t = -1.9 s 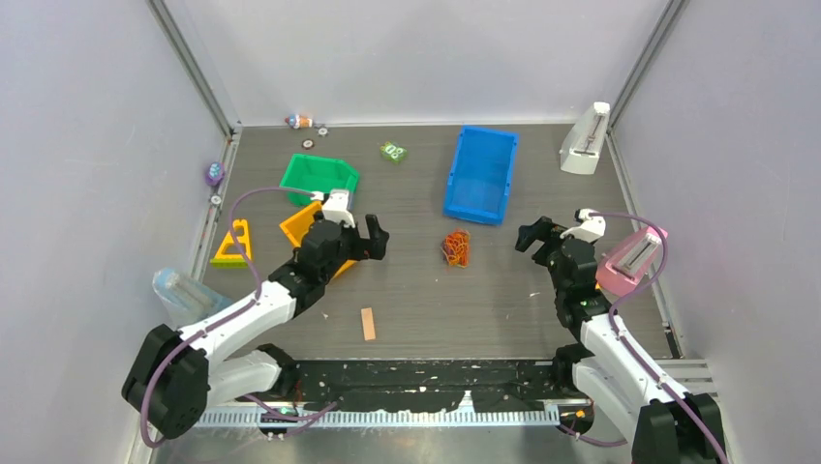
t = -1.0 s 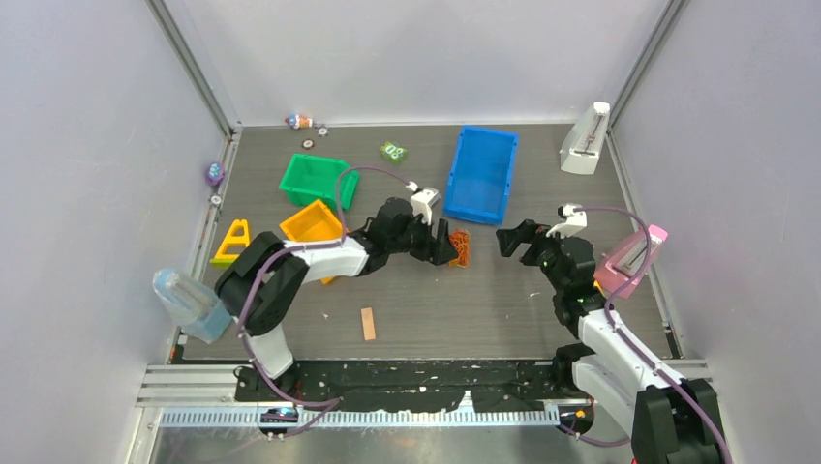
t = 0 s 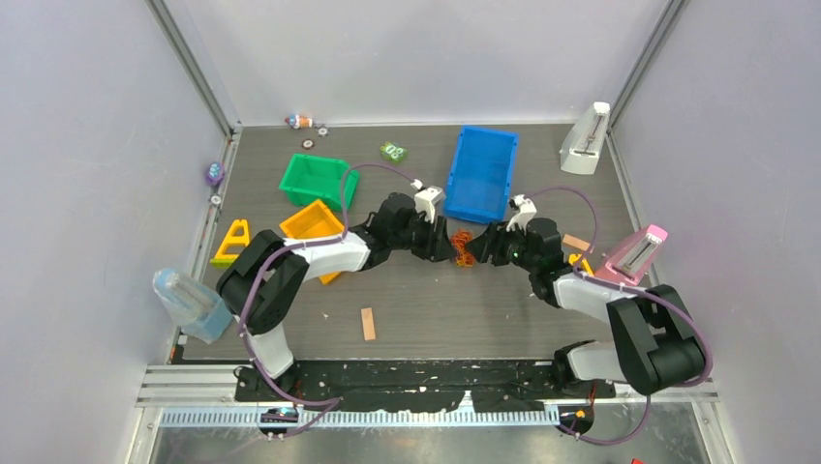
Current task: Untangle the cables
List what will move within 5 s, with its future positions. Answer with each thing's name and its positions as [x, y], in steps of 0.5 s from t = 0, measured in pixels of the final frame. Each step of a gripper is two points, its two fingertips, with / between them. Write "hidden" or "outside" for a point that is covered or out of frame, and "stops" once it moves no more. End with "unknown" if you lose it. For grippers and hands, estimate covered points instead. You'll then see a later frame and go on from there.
orange cable: [462, 247] [458, 247] [451, 247] [450, 244] [465, 239] [480, 235] [432, 261] [422, 270] [423, 271] [420, 267] [436, 250]
yellow cable: [463, 250] [458, 250] [450, 249] [450, 246] [476, 240] [504, 235] [437, 262] [423, 271] [424, 273] [423, 267] [451, 242]
purple cable: [462, 246] [458, 246] [451, 246] [450, 244] [478, 237] [505, 232] [437, 260] [422, 269] [423, 269] [425, 263] [449, 244]
robot's left gripper: [445, 247]/[455, 252] [433, 245]/[448, 249] [436, 249]/[450, 251] [441, 253]/[442, 253] [429, 249]/[430, 249] [382, 232]/[383, 232] [397, 228]/[420, 235] [404, 236]/[427, 244] [402, 266]/[418, 273] [403, 265]/[404, 265] [375, 250]/[376, 250]
robot's right gripper: [465, 245]/[479, 244] [457, 250]/[458, 249] [447, 246]/[467, 242] [454, 248]/[471, 247] [472, 241]/[473, 242] [522, 238]/[523, 239] [451, 248]/[466, 240] [447, 248]/[464, 243] [430, 259]/[440, 256] [441, 252]/[442, 251] [507, 236]/[508, 237]

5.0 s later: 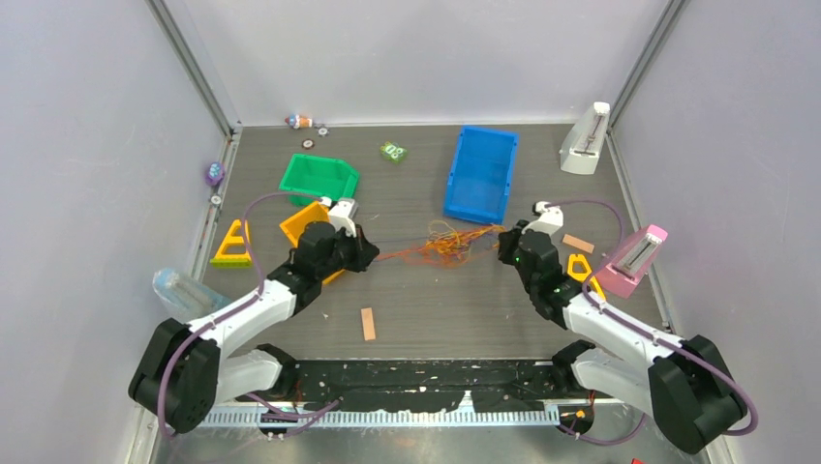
yellow cable: [452, 242] [446, 244] [443, 245] [443, 245] [445, 246] [444, 247] [441, 247] [433, 239] [428, 242] [426, 240] [432, 235]
purple cable: [450, 244] [438, 244] [431, 244] [438, 244] [439, 246] [435, 250] [428, 255] [430, 241] stops
robot's left gripper: [377, 248]/[377, 248] [378, 253]/[379, 253] [376, 252]/[380, 253] [381, 236]/[406, 245] [418, 245]/[438, 254] [428, 257]/[429, 257] [431, 254]/[432, 254] [401, 244]/[402, 244] [398, 241]/[400, 241] [403, 243]/[405, 244] [381, 233]/[382, 233]
robot's right gripper: [502, 235]/[504, 235] [479, 236]/[497, 236] [472, 236]/[504, 235] [475, 237]/[507, 237] [473, 236]/[505, 235] [449, 253]/[475, 248] [440, 251]/[453, 248] [477, 236]/[478, 236] [480, 238]/[499, 239] [448, 242]/[474, 238] [498, 235]/[499, 236]

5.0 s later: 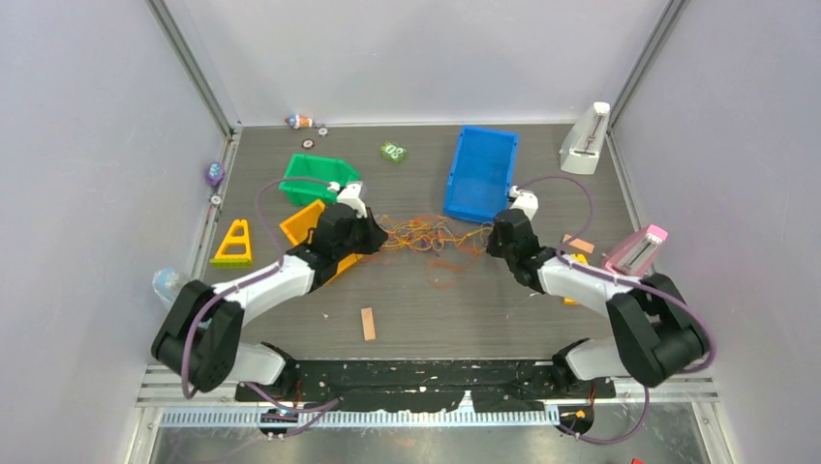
orange cable: [422, 247] [422, 249] [425, 255] [430, 271] [412, 282] [410, 283] [409, 282] [406, 281] [409, 280] [447, 264] [460, 263]
yellow cable: [431, 235] [440, 243] [434, 251] [437, 265] [430, 274] [428, 276] [425, 275] [422, 274] [429, 272] [467, 261] [477, 263]
purple cable: [428, 237] [421, 243] [440, 245] [435, 259] [423, 268] [420, 269] [416, 271] [412, 274] [413, 278] [460, 269] [474, 269]
robot's left gripper: [384, 234]/[385, 234] [373, 236]/[373, 236] [395, 240]/[396, 241] [403, 259]/[403, 259] [380, 260]/[404, 268] [408, 253]/[427, 260] [415, 262]/[416, 263] [419, 256]/[420, 256] [412, 252]/[413, 252] [389, 243]/[390, 243] [384, 239]/[385, 239]
robot's right gripper: [493, 237]/[494, 237] [531, 242]/[533, 243] [471, 240]/[500, 235] [465, 243]/[494, 236] [468, 244]/[497, 240] [467, 245]/[496, 241] [453, 268]/[478, 261] [411, 286]/[438, 271] [420, 282]/[433, 277] [476, 270]/[478, 270] [497, 269]/[520, 274]

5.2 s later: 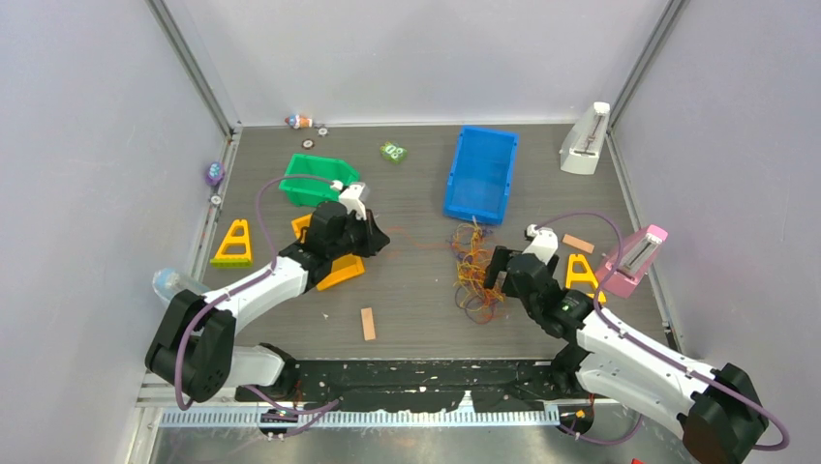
orange cable: [460, 264] [460, 264] [464, 254] [447, 248] [419, 244] [394, 230] [385, 224] [396, 210] [407, 212] [413, 230] [417, 235]
yellow cable: [476, 265] [477, 267] [488, 257] [527, 266] [522, 273] [506, 274] [501, 275] [437, 253] [407, 247] [420, 259] [417, 263]
purple cable: [473, 270] [473, 270] [490, 273] [524, 275] [523, 281] [519, 282] [516, 282] [440, 260] [402, 255] [413, 271] [410, 271]
robot's left gripper: [387, 238]/[388, 238] [391, 239]/[392, 239] [367, 225]/[368, 225] [289, 221]/[290, 220] [258, 202]/[259, 201] [283, 179]/[284, 179] [281, 171]/[282, 171] [339, 212]/[339, 212] [375, 212]/[376, 212] [409, 214]/[410, 215] [423, 210]/[431, 218]
robot's right gripper: [488, 269]/[523, 275] [463, 269]/[497, 267] [510, 264]/[512, 265] [560, 269]/[562, 271] [544, 261]/[565, 277] [469, 247]/[501, 238] [417, 265]/[432, 248] [419, 191]/[420, 190] [415, 181]/[416, 181] [412, 187]/[413, 187] [411, 189]/[411, 189]

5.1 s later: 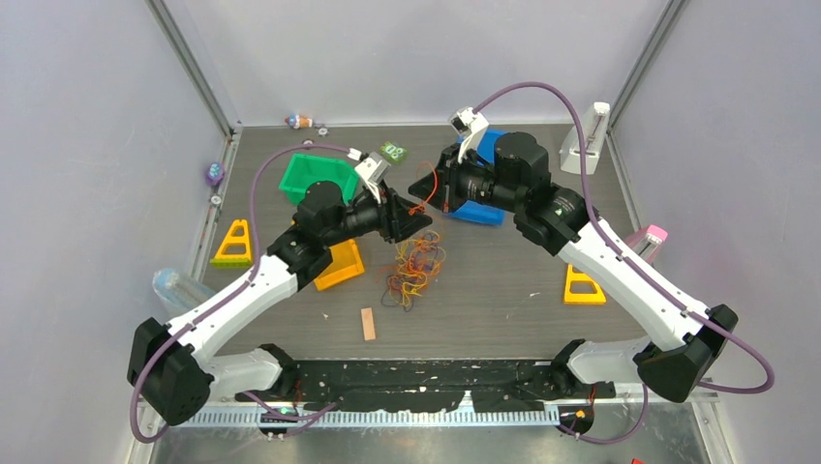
orange cable: [418, 236] [420, 242] [429, 245] [428, 229] [431, 211] [404, 204] [374, 198] [300, 204] [296, 208] [347, 200] [404, 168]
yellow cable: [416, 264] [415, 263] [416, 262] [425, 259] [438, 255] [448, 261] [456, 267] [483, 270] [501, 270] stops
purple cable: [409, 272] [409, 271] [411, 269] [421, 263] [432, 259] [437, 264] [441, 270] [466, 265] [485, 261] stops
robot's left gripper: [425, 212]/[432, 219] [431, 212]/[432, 212] [432, 207]/[433, 208] [440, 206]/[440, 206] [424, 162]/[424, 163] [307, 134]/[308, 134] [315, 141]/[316, 141] [254, 145]/[255, 145] [287, 141]/[288, 141] [343, 125]/[343, 125] [404, 100]/[404, 100]
robot's right gripper: [410, 190]/[410, 189] [410, 199]/[434, 185] [456, 246]/[485, 235] [419, 271]/[439, 251] [444, 250]/[460, 249] [495, 245]/[526, 260] [464, 241]/[496, 237] [509, 264]/[518, 267] [487, 245]/[521, 248] [466, 221]/[500, 213] [478, 198]/[515, 195]

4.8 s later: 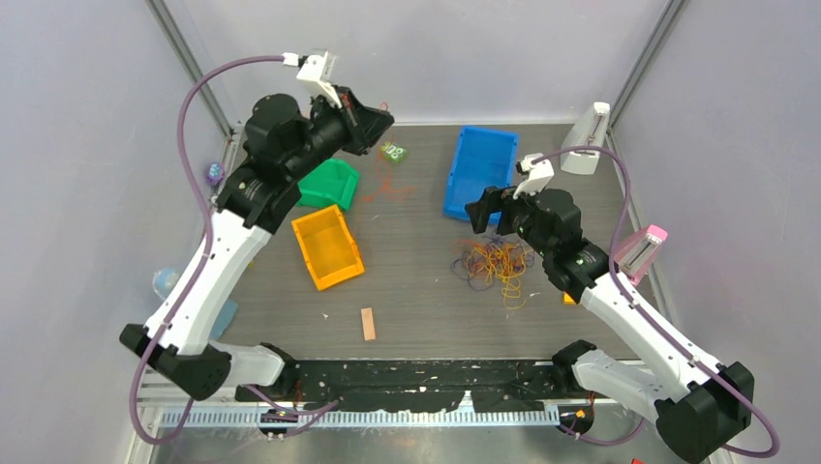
orange cable: [382, 176] [454, 149] [487, 146] [480, 157] [479, 173] stops
yellow cable: [502, 268] [502, 268] [502, 268] [502, 268] [502, 268] [497, 271] [465, 283] [450, 288] [450, 287] [449, 288] [471, 273]
purple cable: [486, 263] [486, 263] [486, 263] [486, 263] [486, 263] [481, 263] [449, 272] [437, 277] [437, 277] [432, 281] [452, 262]
robot's left gripper: [392, 115]/[393, 115] [461, 49]/[462, 49] [487, 71]/[488, 71] [483, 98]/[483, 98] [460, 137]/[487, 136] [431, 176]/[462, 183] [399, 253]/[426, 263] [407, 263]/[430, 275] [397, 280]/[418, 287] [399, 292]/[410, 292] [401, 277]/[402, 277]
robot's right gripper: [468, 206]/[502, 199] [506, 183]/[546, 187] [529, 181]/[568, 193] [537, 184]/[574, 200] [520, 193]/[556, 205] [500, 248]/[530, 257] [449, 273]/[476, 277] [466, 270]/[483, 270] [463, 274]/[492, 271] [444, 287]/[472, 278] [466, 269]/[482, 267]

